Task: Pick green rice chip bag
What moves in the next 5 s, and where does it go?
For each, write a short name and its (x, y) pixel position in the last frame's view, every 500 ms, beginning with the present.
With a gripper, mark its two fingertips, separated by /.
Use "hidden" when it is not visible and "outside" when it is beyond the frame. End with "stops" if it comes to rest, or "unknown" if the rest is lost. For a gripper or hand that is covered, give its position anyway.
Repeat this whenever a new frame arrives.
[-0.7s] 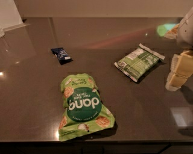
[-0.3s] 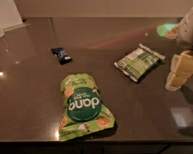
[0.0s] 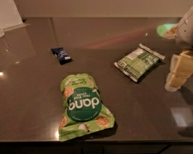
green rice chip bag: (84, 107) (84, 107) (84, 107) (84, 107) (84, 107) (84, 107) (84, 107) (84, 107) (83, 107) (81, 106) (77, 103)
robot gripper: (170, 90)/(163, 37) (154, 100)/(145, 45) (134, 111)/(128, 55) (114, 121)/(114, 64) (97, 125)/(105, 70) (85, 129)/(95, 76) (79, 133)/(90, 82) (75, 134)/(86, 85) (77, 126)/(85, 91) (82, 115)/(85, 99) (85, 102)/(86, 98)

